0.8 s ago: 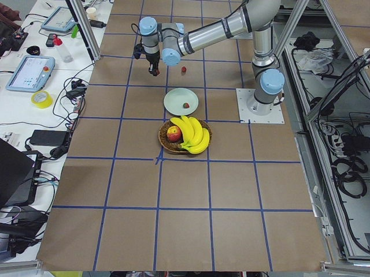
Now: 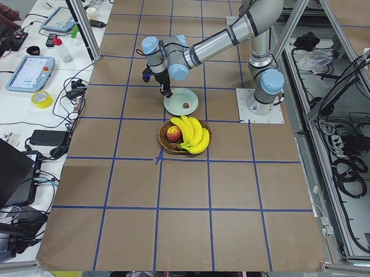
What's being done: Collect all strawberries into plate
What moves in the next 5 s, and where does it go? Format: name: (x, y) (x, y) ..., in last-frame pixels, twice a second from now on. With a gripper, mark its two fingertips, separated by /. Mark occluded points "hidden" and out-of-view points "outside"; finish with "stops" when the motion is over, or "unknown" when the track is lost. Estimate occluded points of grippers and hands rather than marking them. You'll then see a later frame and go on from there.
red strawberry: (168, 95) (173, 98) (178, 100) stops
red strawberry: hidden hidden hidden hidden (184, 70) (184, 70) (184, 70) (184, 70) (179, 67) (175, 67) (173, 81)
robot's left gripper: (169, 98)/(170, 94) (174, 101)/(174, 97) (174, 101)/(172, 92) (173, 88)/(169, 78) (175, 72)/(171, 62) (181, 71)/(177, 61) (185, 74)/(180, 64) (185, 73)/(181, 66) (184, 72)/(183, 69) (174, 68)/(172, 65) (167, 84)/(166, 81)

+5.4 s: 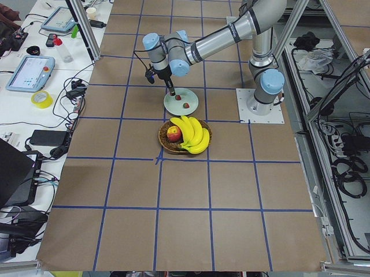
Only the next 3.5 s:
red strawberry: (172, 93) (171, 97) (169, 100) stops
robot's left gripper: (175, 97)/(174, 94) (181, 101)/(179, 98) (172, 96)/(168, 87) (160, 78)/(155, 67) (159, 60)/(156, 47) (167, 53)/(166, 41) (170, 51)/(169, 39) (171, 52)/(170, 40)

